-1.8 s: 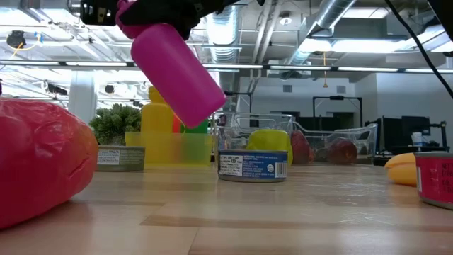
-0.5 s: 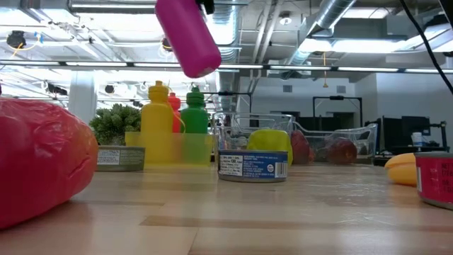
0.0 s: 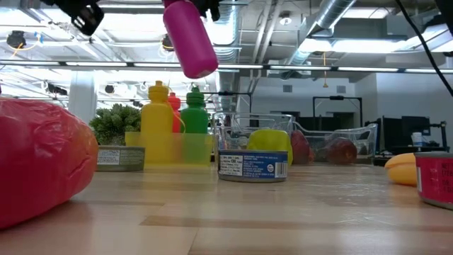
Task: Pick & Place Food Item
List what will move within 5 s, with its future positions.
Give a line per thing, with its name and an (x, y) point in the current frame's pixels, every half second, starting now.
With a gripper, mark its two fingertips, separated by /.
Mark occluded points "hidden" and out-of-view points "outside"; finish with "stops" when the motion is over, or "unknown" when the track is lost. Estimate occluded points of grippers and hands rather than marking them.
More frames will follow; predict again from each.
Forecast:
pink water bottle: (188, 32) (185, 34) (185, 34) (184, 32) (177, 40) (184, 52) (210, 45) (216, 66) (210, 65) (203, 64) (193, 68)
robot's left gripper: outside outside outside outside (82, 7)/(82, 7) (82, 7)/(81, 7) (82, 2)/(82, 1) outside stops
robot's right gripper: outside/(168, 2) outside/(168, 5) outside/(168, 1) outside/(170, 3) (154, 7)/(163, 16) (150, 24)/(160, 32) outside/(196, 6) (182, 37)/(189, 42) (184, 32)/(191, 39) (188, 22)/(196, 31) (180, 19)/(189, 28)

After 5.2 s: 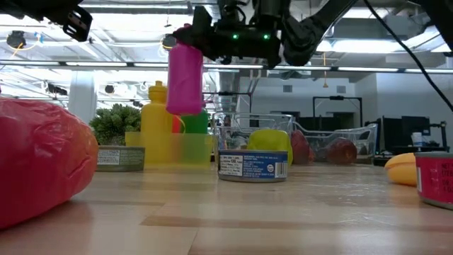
pink water bottle: (185, 72) (185, 81) (186, 83) (187, 85) (184, 101) (183, 106) (183, 110) (184, 116) (186, 122) stops
robot's left gripper: outside outside outside outside outside outside outside outside (82, 8)/(82, 8) (82, 9)/(81, 9) (88, 13)/(88, 13)
robot's right gripper: (173, 29)/(183, 37) (171, 40)/(181, 47) (172, 42)/(182, 49) (172, 43)/(183, 50) (170, 62)/(182, 66) (169, 67)/(181, 71) (166, 64)/(179, 69) (164, 43)/(179, 48) (189, 20)/(204, 24) (244, 4)/(251, 8) (277, 44)/(277, 44)

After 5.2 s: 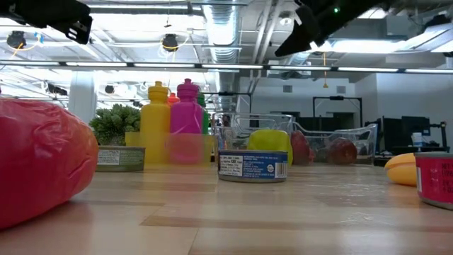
robot's left gripper: (88, 13)/(88, 13) (89, 13)/(89, 13) (89, 12)/(89, 12) (89, 12)/(89, 12) (89, 12)/(89, 12) (90, 5)/(90, 5) (101, 13)/(101, 12) (89, 28)/(89, 28) (85, 28)/(85, 28) (83, 35)/(83, 35) (72, 49)/(72, 49)
robot's right gripper: (274, 47)/(274, 47) (267, 62)/(267, 62) (269, 65)/(269, 65) (270, 61)/(270, 62) (270, 50)/(270, 50) (269, 44)/(269, 44) (266, 38)/(266, 38) (259, 29)/(260, 29) (225, 18)/(225, 18) (209, 41)/(209, 41) (221, 56)/(222, 57)

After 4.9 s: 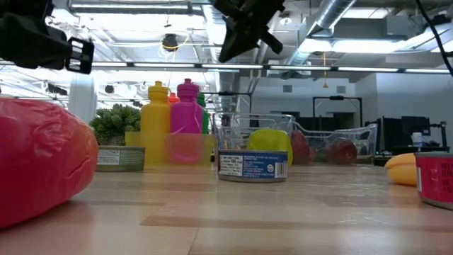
yellow-green apple: (270, 152) (270, 152) (270, 152) (270, 152) (270, 152) (270, 152) (270, 152) (284, 149) (292, 149) stops
blue tuna can: (253, 166) (253, 166) (253, 166) (253, 166) (253, 166) (253, 166) (253, 166) (244, 167) (240, 168) stops
robot's left gripper: (70, 55)/(69, 55) (73, 45)/(73, 45) (80, 35)/(79, 35) (80, 35)/(79, 35) (80, 35)/(79, 35) (80, 35)/(79, 35) (80, 35)/(79, 35) (80, 36)/(79, 36) (82, 50)/(82, 50) stops
robot's right gripper: (218, 55)/(218, 55) (243, 67)/(248, 69) (234, 60)/(258, 71) (238, 63)/(269, 76) (245, 87)/(279, 99) (243, 103)/(278, 115) (242, 111)/(277, 124) (235, 129)/(270, 140) (232, 158)/(266, 163) (236, 87)/(261, 102) (242, 48)/(266, 70)

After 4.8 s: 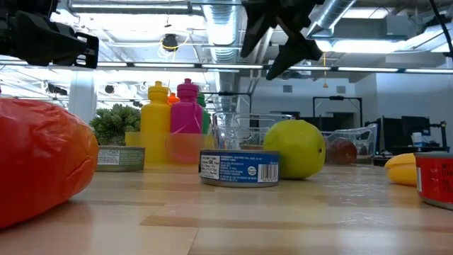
robot's left gripper: (84, 50)/(84, 50) (75, 46)/(75, 46) (74, 26)/(74, 26) (74, 26)/(74, 26) (74, 26)/(74, 26) (74, 26)/(74, 26) (75, 26)/(75, 26) (77, 35)/(76, 35) (77, 38)/(77, 38) (77, 37)/(77, 37) (79, 33)/(78, 33)
robot's right gripper: (241, 53)/(265, 74) (243, 48)/(267, 70) (244, 49)/(267, 71) (244, 48)/(267, 70) (242, 47)/(265, 69) (232, 38)/(255, 64) (241, 59)/(267, 81) (252, 68)/(280, 87) (244, 62)/(272, 84) (241, 54)/(268, 81) (253, 90)/(279, 107)

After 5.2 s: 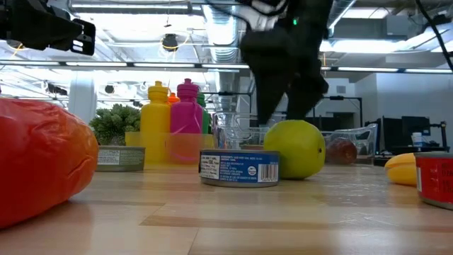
yellow-green apple: (294, 149) (313, 149) (316, 149) (323, 149) (345, 143) (337, 132) (323, 108) (315, 92) (317, 99) (317, 104) (319, 119)
robot's right gripper: (259, 116)/(284, 125) (283, 134)/(303, 140) (291, 134)/(307, 140) (297, 135)/(311, 140) (321, 127)/(328, 140) (314, 127)/(325, 137) (300, 86)/(313, 93) (300, 83)/(317, 79) (303, 92)/(320, 84) (305, 99)/(321, 91) (297, 99)/(313, 92)

